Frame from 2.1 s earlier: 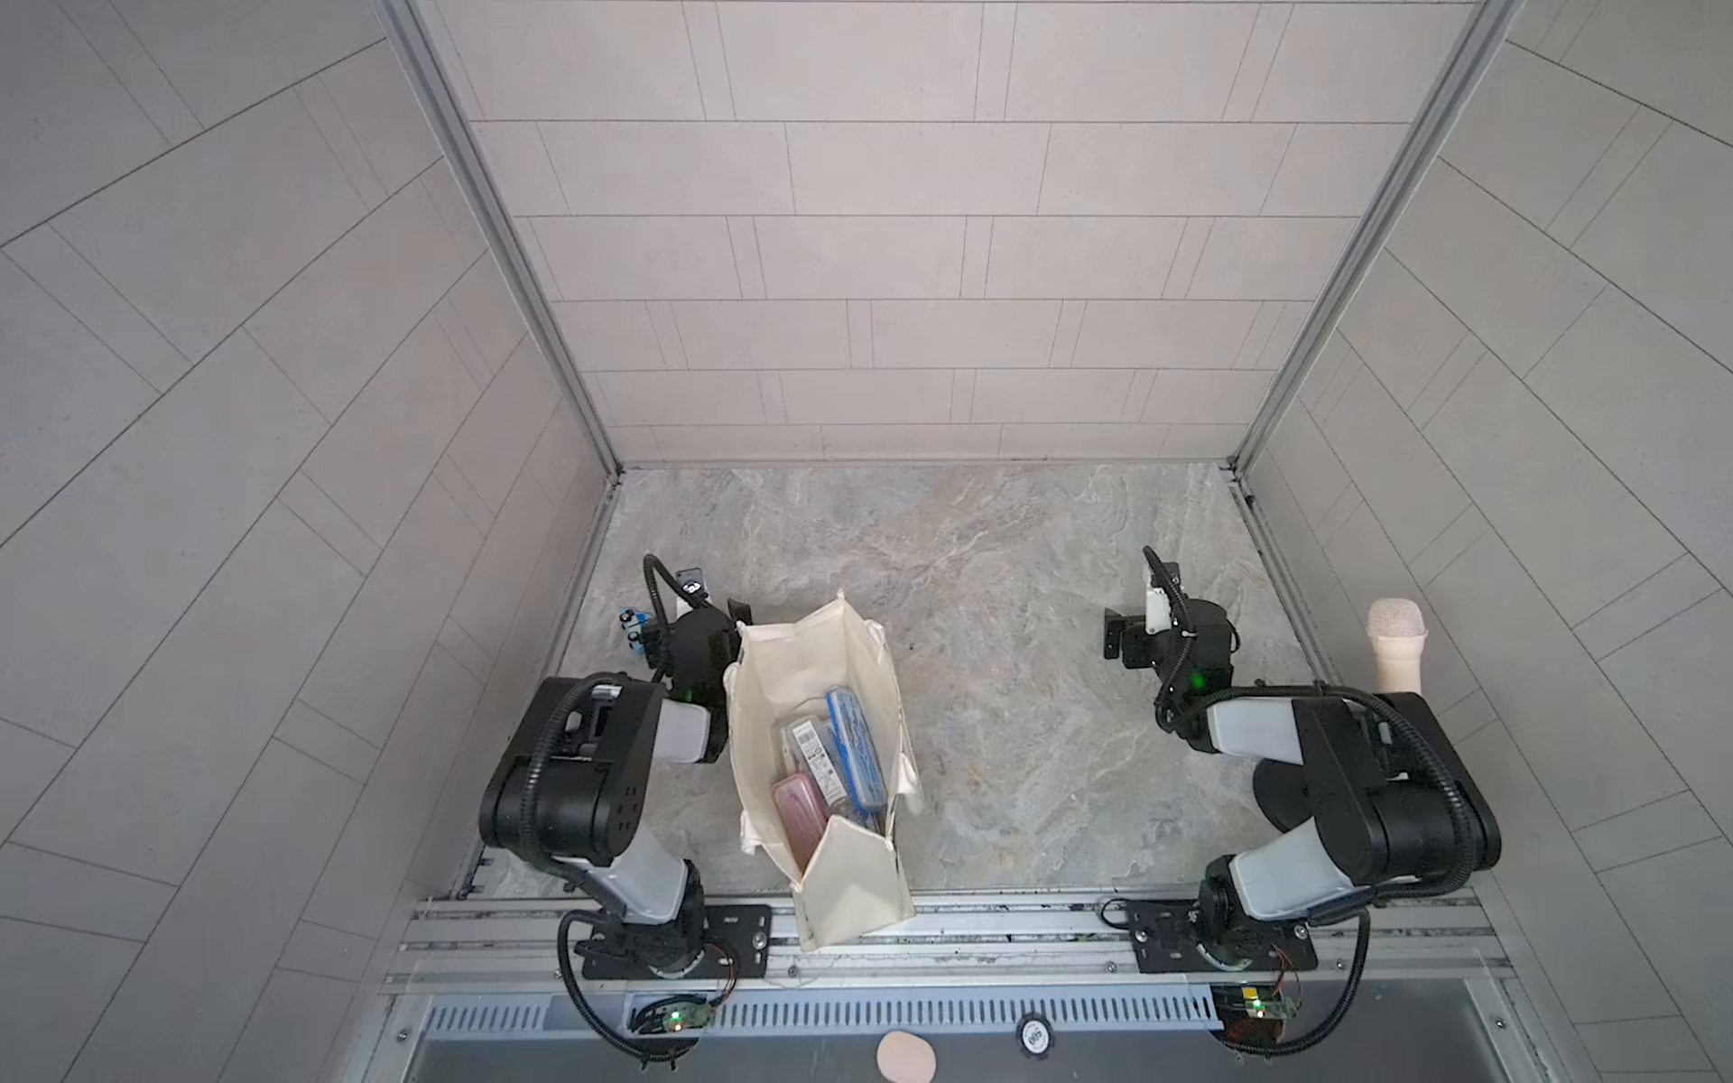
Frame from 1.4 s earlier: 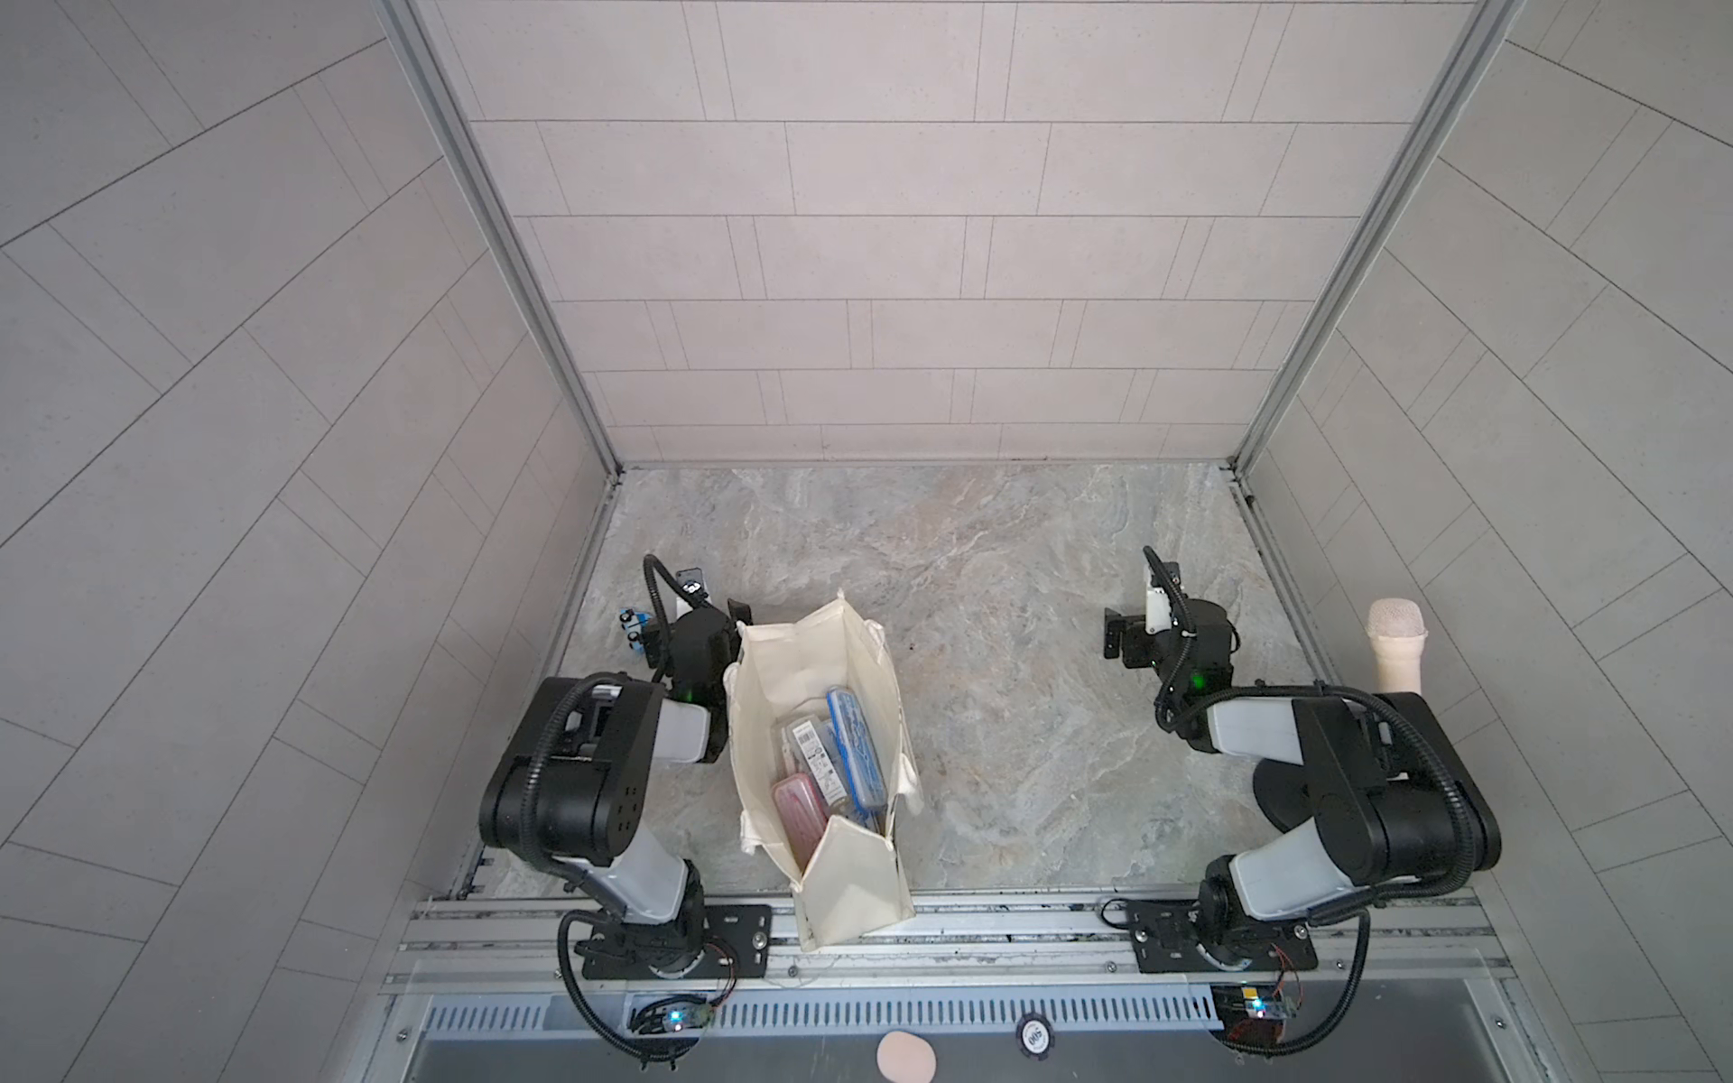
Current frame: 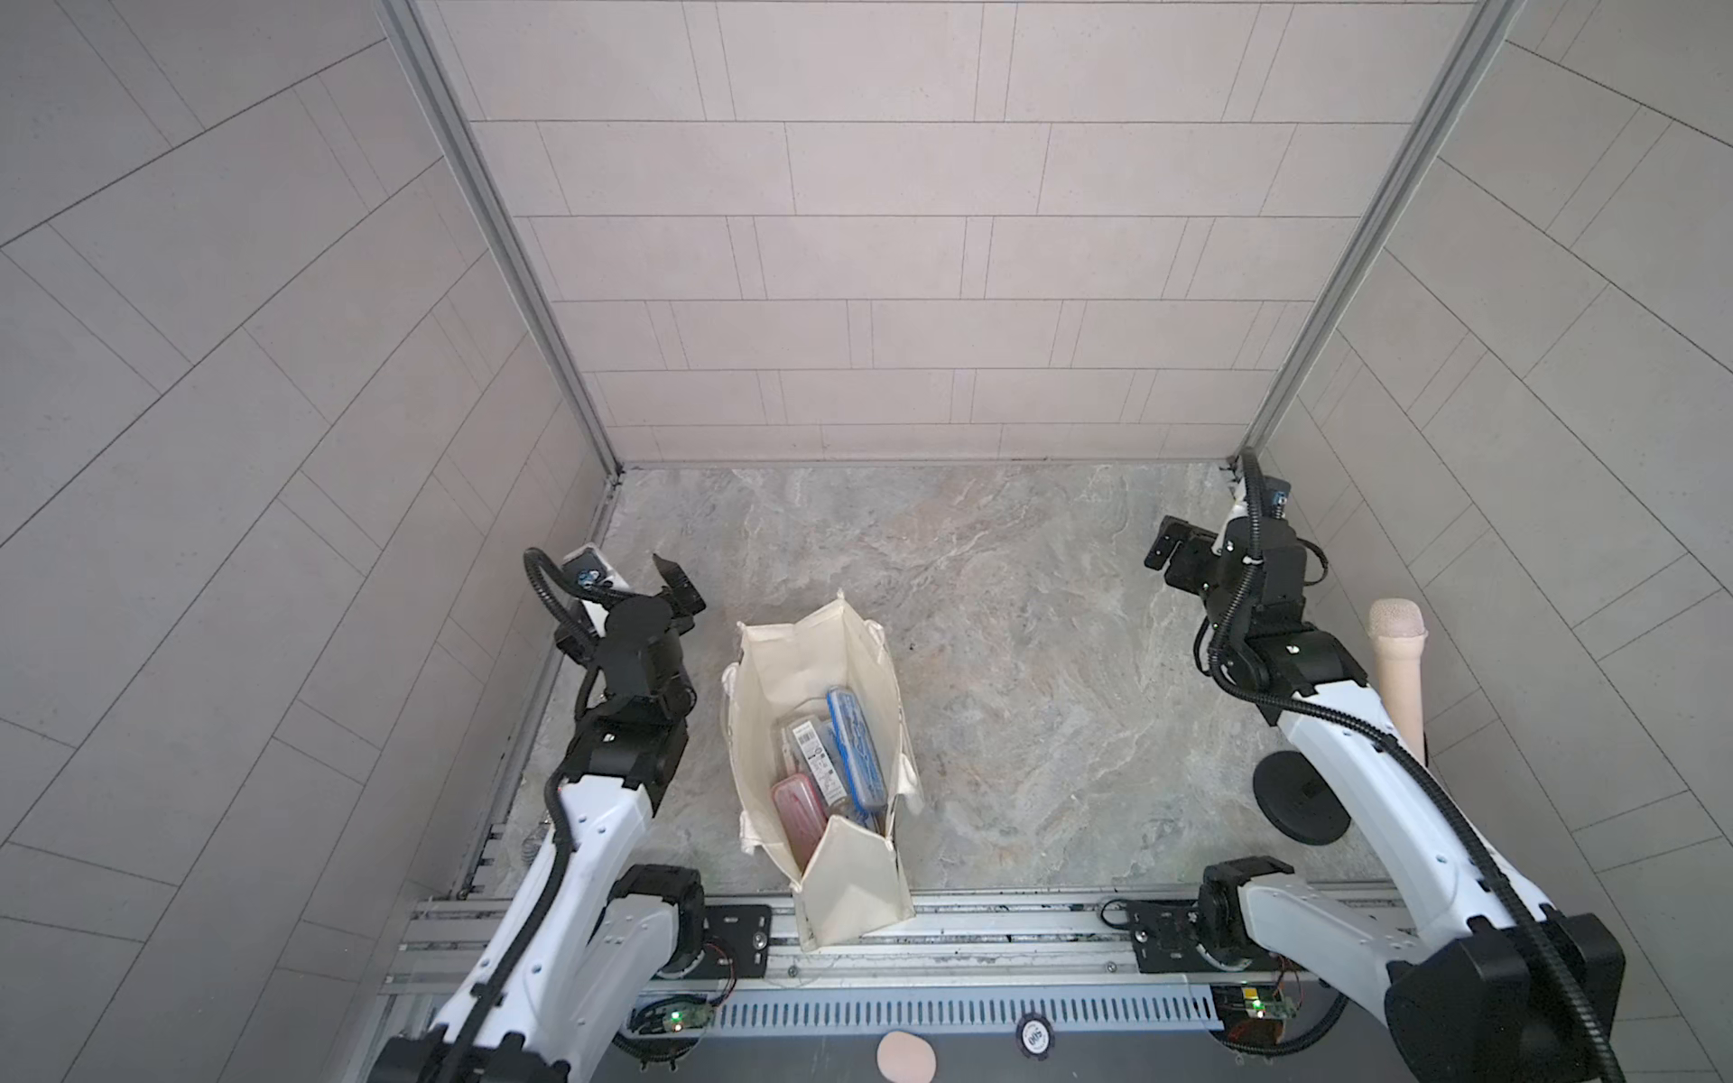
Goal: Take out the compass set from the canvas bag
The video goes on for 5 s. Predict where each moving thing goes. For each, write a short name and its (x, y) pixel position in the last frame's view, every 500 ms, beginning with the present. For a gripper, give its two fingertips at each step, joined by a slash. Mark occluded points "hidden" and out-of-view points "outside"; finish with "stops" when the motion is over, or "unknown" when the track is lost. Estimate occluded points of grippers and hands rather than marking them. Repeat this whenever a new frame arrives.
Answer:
cream canvas bag: (823, 764) (823, 764) (823, 764) (825, 762) (831, 726) (834, 635) (825, 632) (825, 635) (828, 634) (831, 629) (810, 601)
blue plastic case: (856, 750) (856, 750) (856, 750) (855, 747) (858, 712) (871, 635) (870, 629) (871, 628) (870, 628) (867, 628) (832, 604)
clear compass set case: (815, 761) (815, 761) (815, 761) (816, 759) (823, 724) (837, 634) (837, 627) (835, 628) (835, 627) (836, 626) (804, 593)
blue plastic case: (842, 764) (842, 764) (842, 764) (841, 760) (844, 720) (855, 637) (853, 630) (853, 630) (853, 630) (853, 628) hidden
pink plastic case: (802, 818) (802, 818) (802, 818) (802, 810) (806, 755) (809, 656) (805, 651) (804, 652) (806, 650) (809, 645) hidden
left gripper: (612, 563)/(658, 555) (755, 536)/(785, 514) (741, 659)/(765, 657) (741, 738)/(759, 746) (774, 675)/(788, 675) (787, 586)/(798, 586) (765, 578)/(776, 578) (754, 603)/(765, 603) (757, 602)/(768, 602) (760, 590)/(771, 590) (767, 551)/(778, 551)
right gripper: (1145, 563)/(1167, 520) (980, 628)/(956, 582) (938, 662)/(914, 627) (922, 691)/(896, 662) (976, 702)/(943, 667) (998, 691)/(967, 658) (961, 643)/(937, 617) (951, 644)/(929, 622) (945, 645)/(921, 624) (936, 642)/(909, 621) (939, 636)/(910, 612)

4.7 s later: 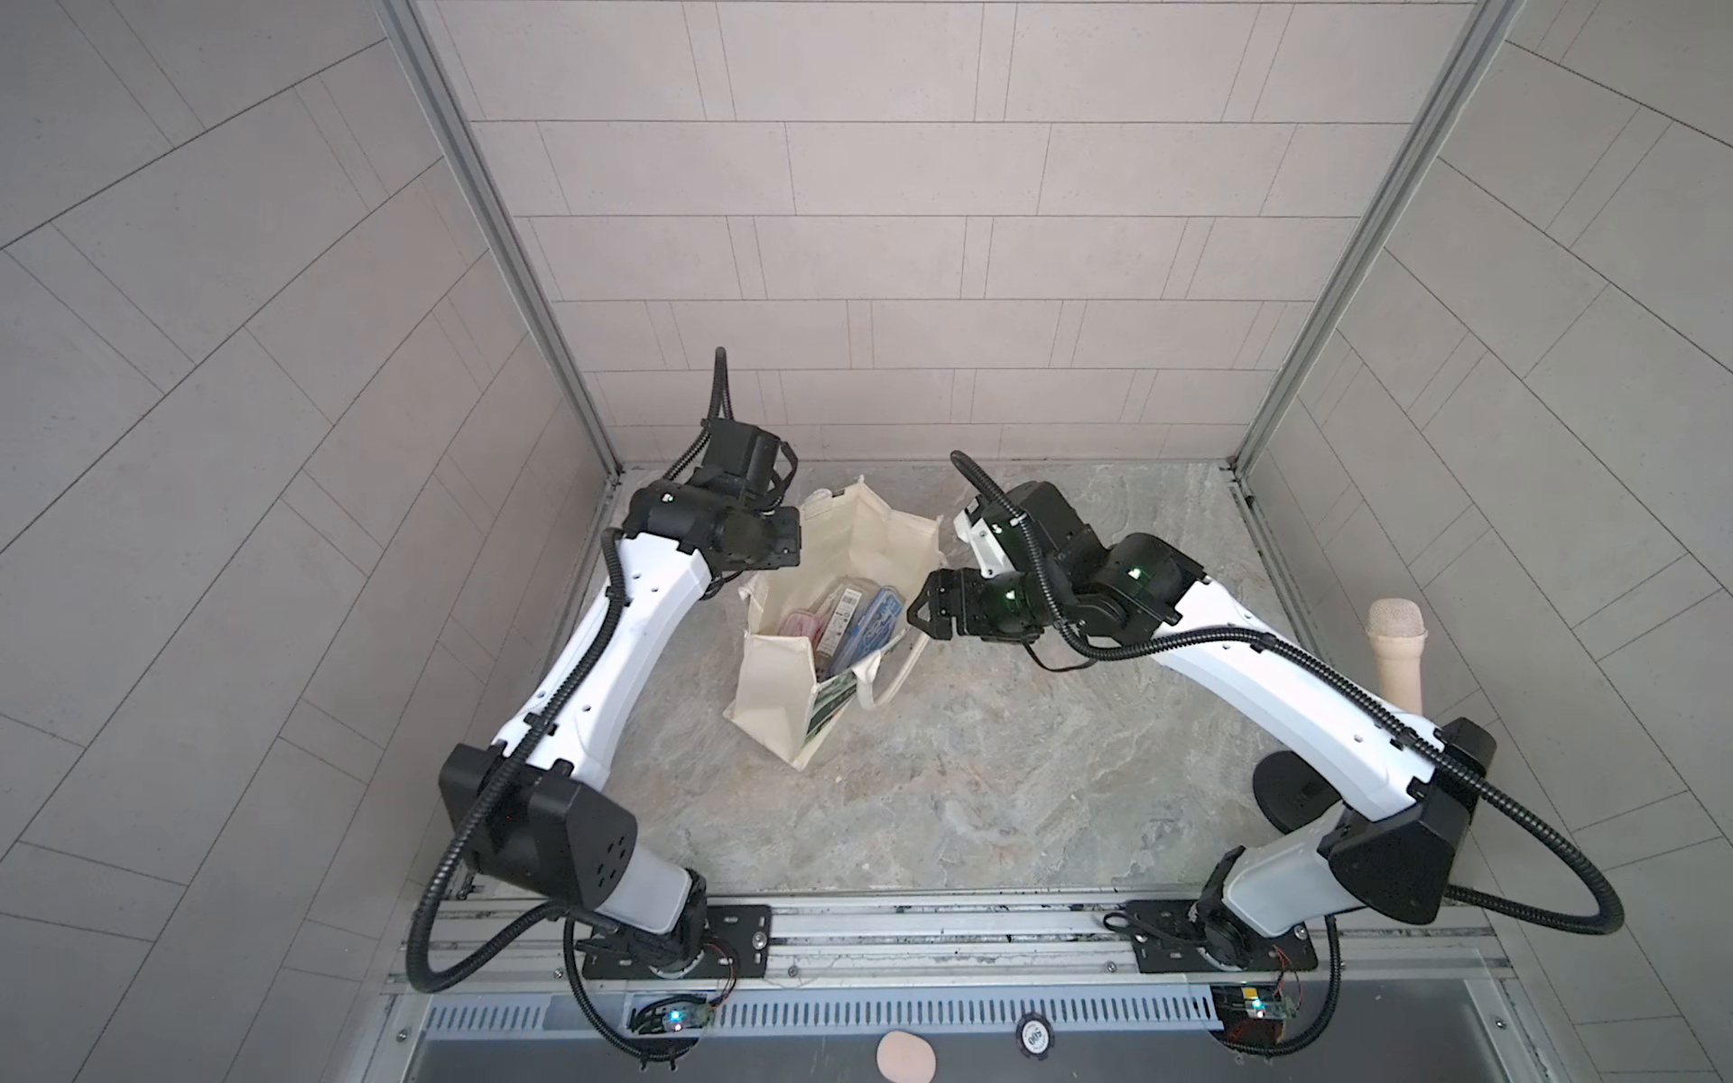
cream canvas bag: (831, 620) (796, 588) (800, 605) (802, 612) (799, 612) (799, 614) (812, 612) (907, 596) (883, 631) stops
blue plastic case: (869, 628) (807, 588) (813, 607) (817, 618) (818, 622) (818, 627) hidden (948, 601) (896, 644) stops
clear compass set case: (837, 623) (783, 574) (790, 599) (793, 612) (793, 615) (793, 617) hidden hidden (864, 636) stops
left gripper: (761, 574)/(772, 574) (772, 536)/(783, 536) (781, 575)/(792, 575) (788, 593)/(799, 593) (791, 596)/(802, 596) (793, 598)/(804, 598) (826, 575)/(837, 575) (896, 571)/(907, 574) (853, 615)/(864, 617) stops
right gripper: (934, 639)/(907, 617) (942, 634)/(913, 609) (915, 632)/(889, 613) (883, 610)/(854, 592) (865, 610)/(835, 579) (842, 643)/(817, 610) (867, 663)/(849, 626) (875, 658)/(861, 620) (891, 653)/(875, 628) (895, 664)/(876, 642) (903, 670)/(884, 649)

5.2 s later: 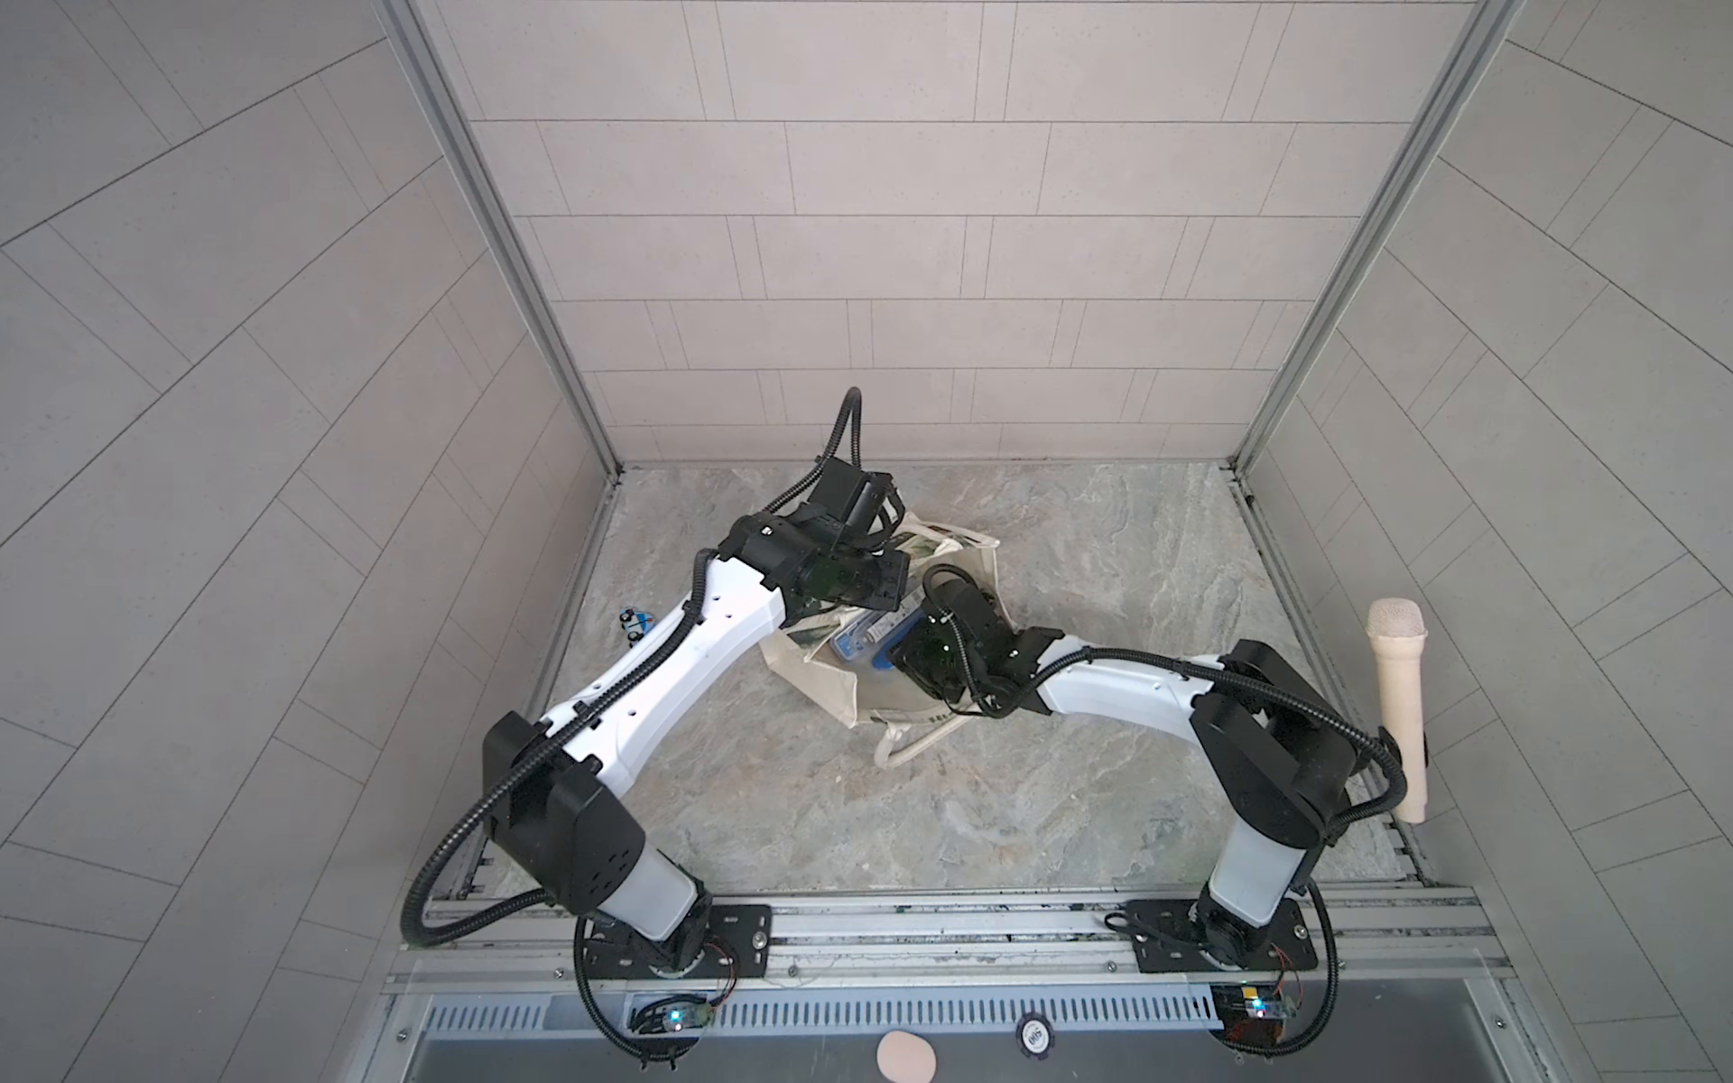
blue plastic case: (902, 636) (904, 636) (918, 625) (972, 624) (1038, 636) (1080, 656) (1127, 653) (1173, 637) (1204, 645) stops
left gripper: (864, 609)/(875, 612) (869, 612)/(880, 615) (869, 612)/(880, 615) (875, 606)/(885, 608) (875, 597)/(886, 597) (863, 588)/(874, 588) (850, 577)/(861, 577) (848, 583)/(859, 583) stops
right gripper: (907, 671)/(888, 650) (910, 669)/(896, 653) (918, 663)/(908, 649) (977, 673)/(969, 658) (1051, 678)/(1041, 663) (1091, 662)/(1079, 650) (1128, 638)/(1111, 630) (1121, 592)/(1097, 584) (1196, 605)/(1130, 576) (1232, 651)/(1153, 600) (1210, 672)/(1145, 614)

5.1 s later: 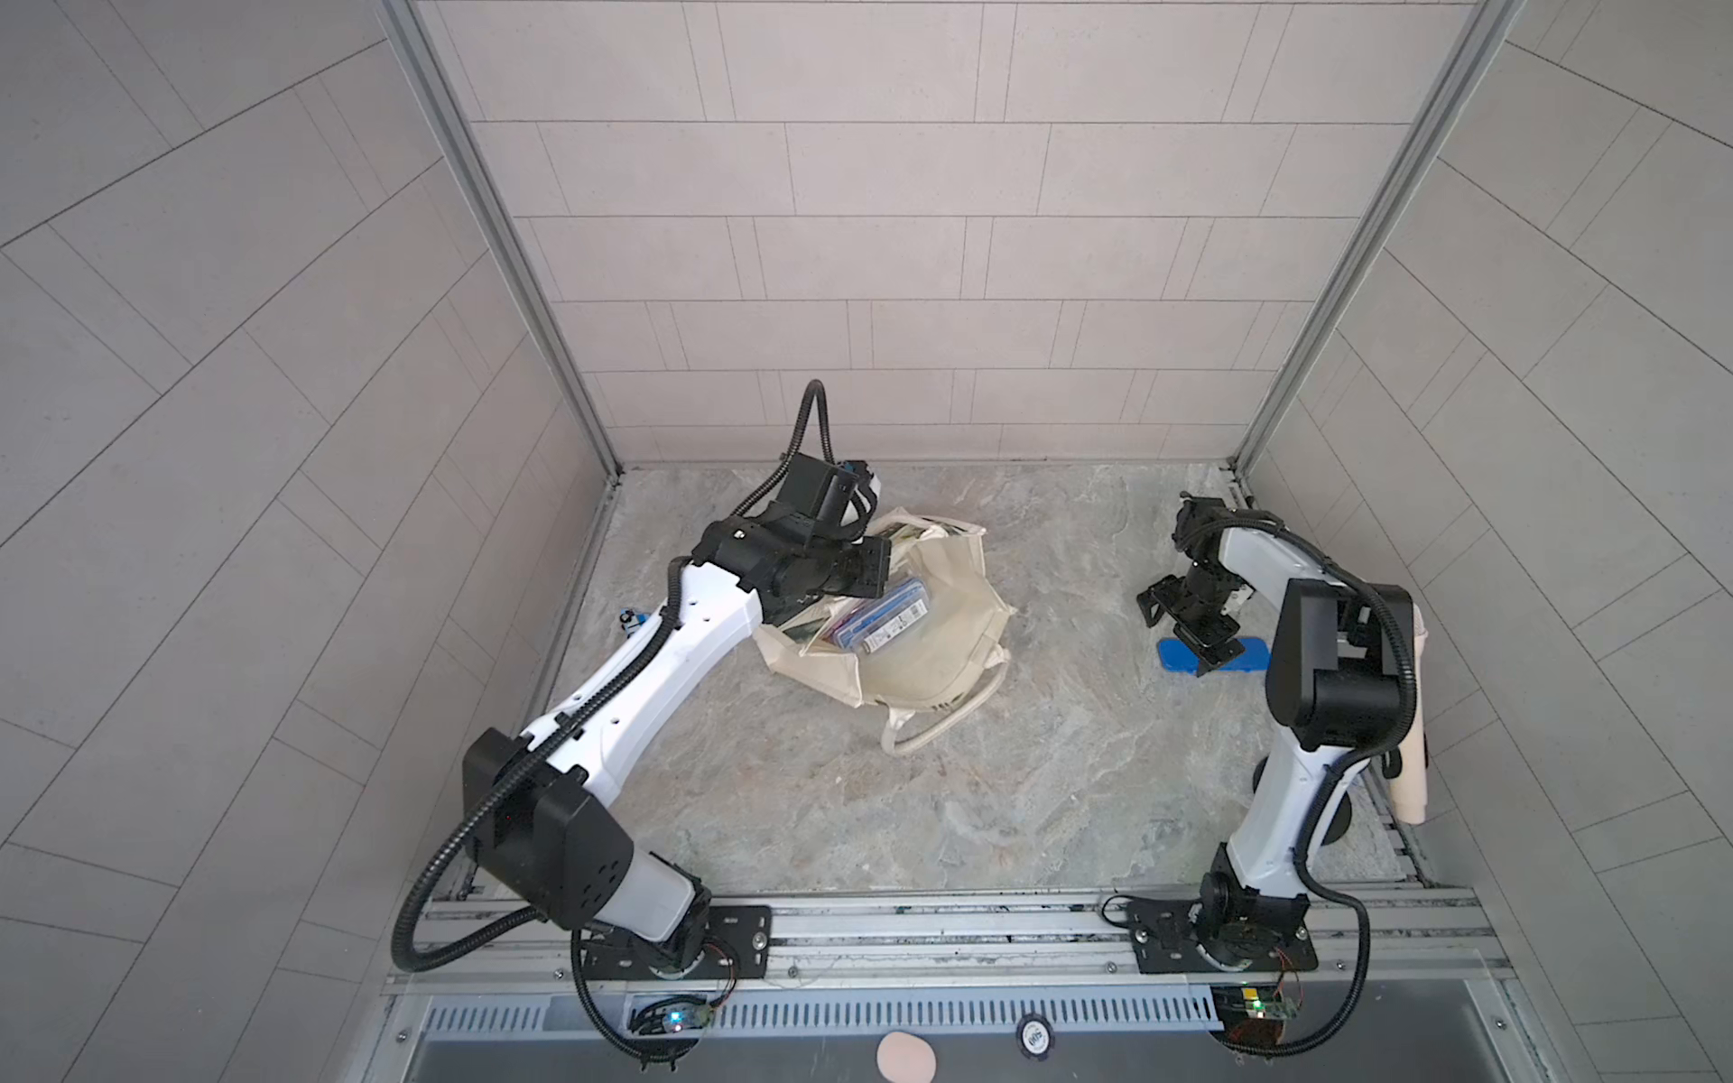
blue plastic case: (1213, 655) (1213, 655) (1213, 653) (1202, 642) (1194, 634) hidden hidden (1088, 582) (1100, 588) (1118, 597) hidden
right gripper: (1205, 674)/(1143, 615) (1197, 680)/(1143, 625) (1191, 674)/(1145, 631) (1185, 671)/(1139, 636) (1166, 660)/(1119, 637) (1109, 630)/(1058, 629) (1113, 629)/(1056, 630) (1070, 594)/(1030, 586) (1078, 599)/(1035, 590) (1114, 634)/(1067, 628) (1081, 661)/(1047, 641)

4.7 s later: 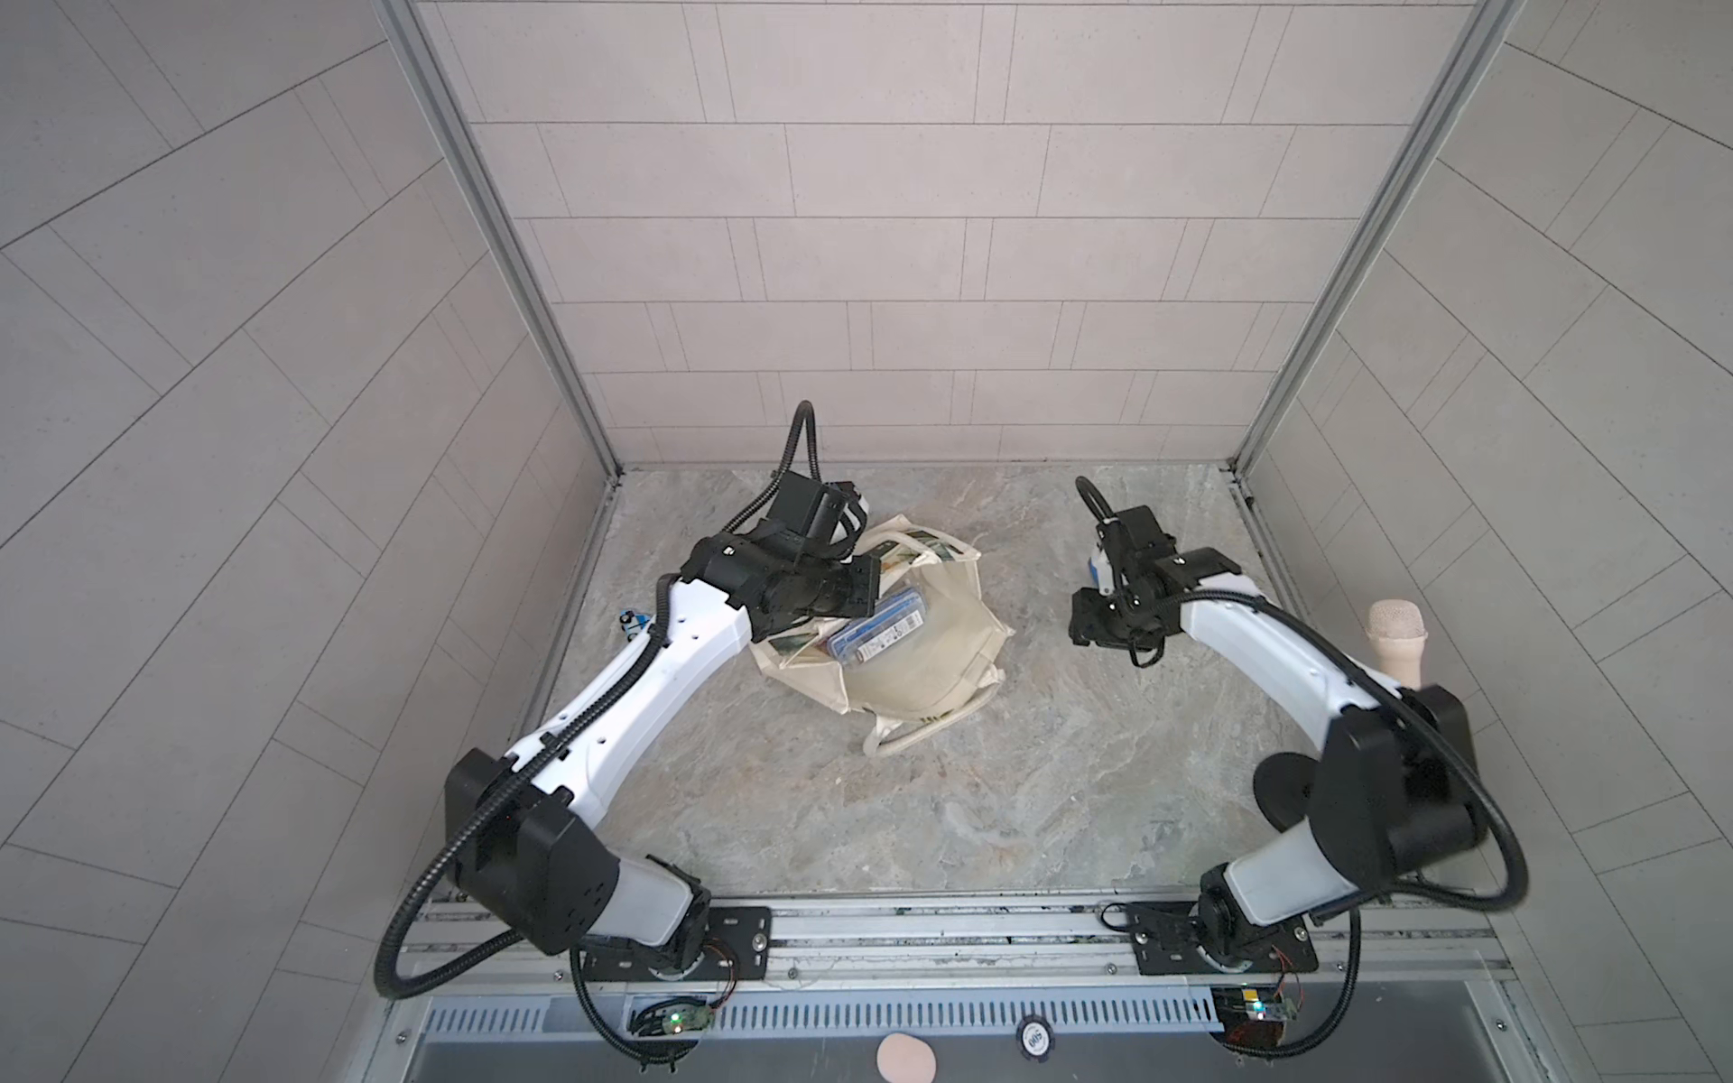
left gripper: (839, 615)/(850, 615) (836, 616)/(847, 616) (836, 615)/(847, 615) (846, 602)/(857, 602) (853, 598)/(864, 598) (858, 593)/(869, 593) (861, 598)/(872, 598) (858, 585)/(869, 588) (862, 592)/(873, 594) (864, 608)/(875, 611) (866, 625)/(877, 628)
right gripper: (1102, 644)/(1072, 636) (1070, 670)/(1035, 644) (1034, 683)/(994, 643) (983, 655)/(948, 619) (940, 669)/(907, 642) (885, 653)/(858, 628) (1007, 674)/(983, 628) (880, 693)/(850, 661) (882, 685)/(859, 652) stops

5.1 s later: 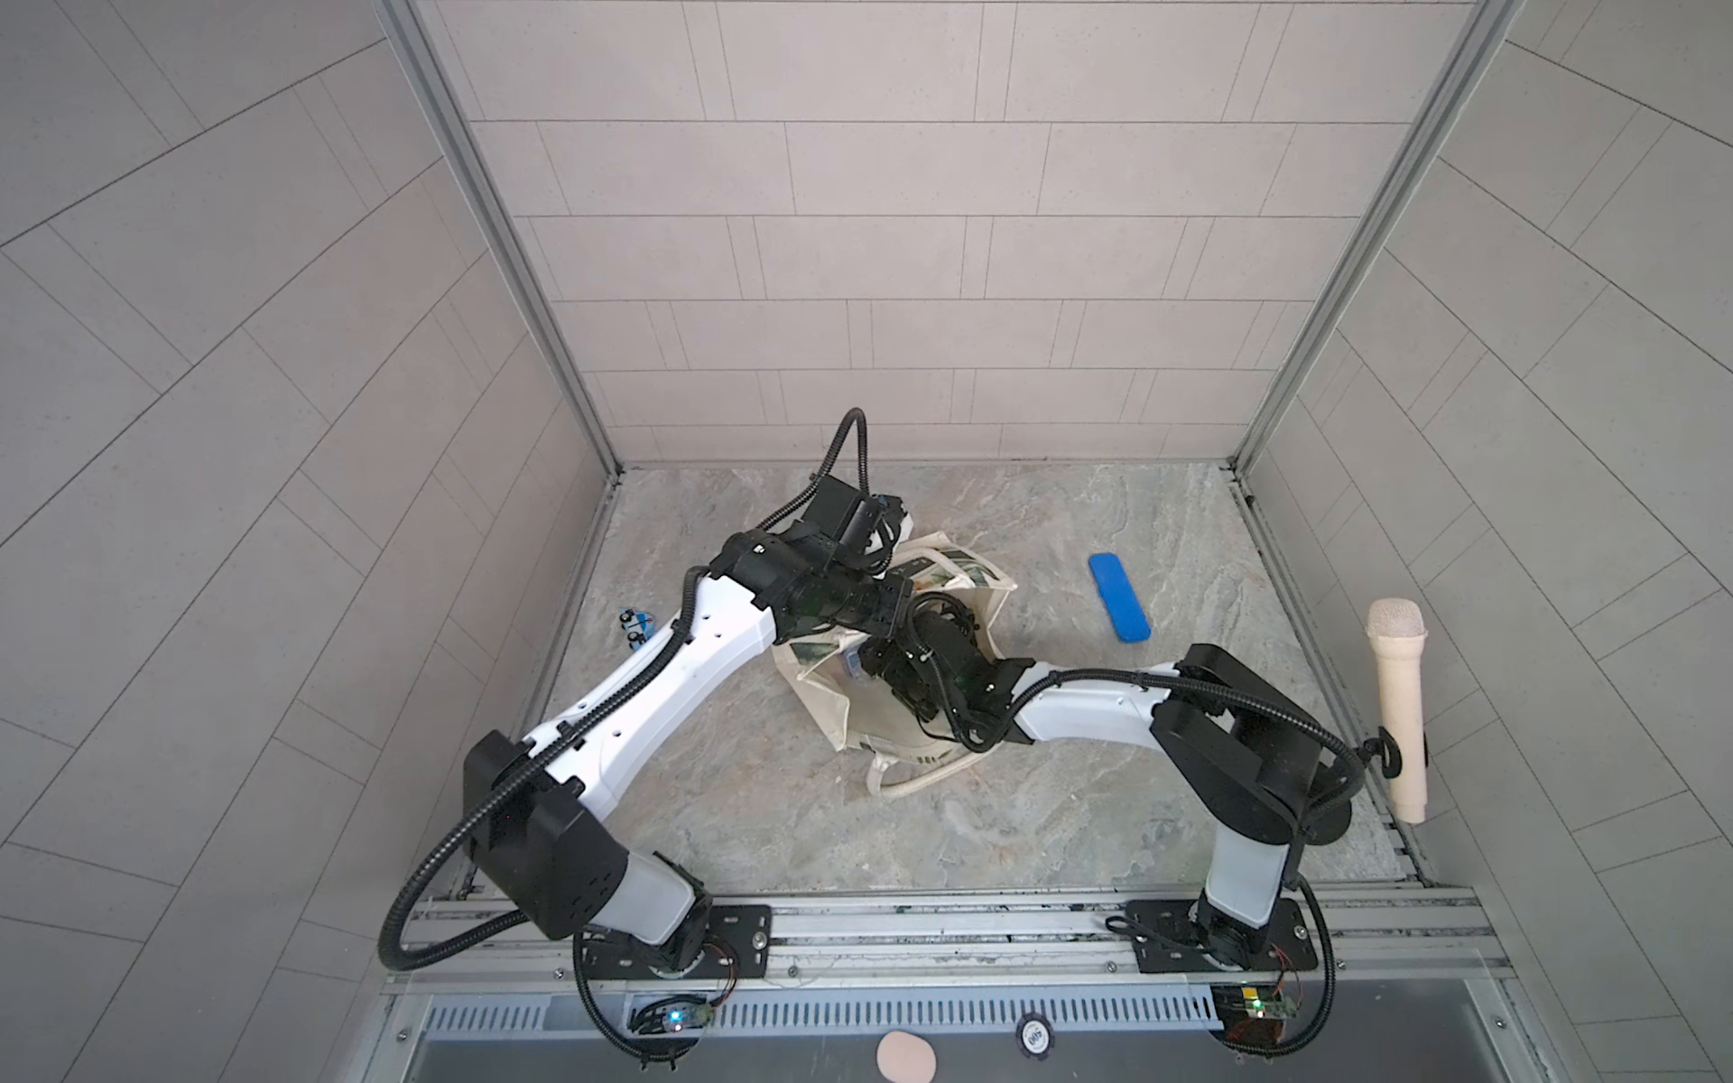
clear compass set case: (894, 650) hidden hidden hidden (918, 658) (940, 669) (1011, 672) (1119, 657) (1098, 639) (1076, 621) (1059, 606)
right gripper: (880, 677)/(861, 650) (877, 680)/(858, 653) (895, 676)/(878, 649) (904, 677)/(888, 653) (907, 680)/(891, 658) (924, 686)/(909, 667) (992, 688)/(979, 672) (1103, 678)/(1091, 662) (1093, 657)/(1074, 644) (1083, 637)/(1058, 626) (1075, 620)/(1045, 612)

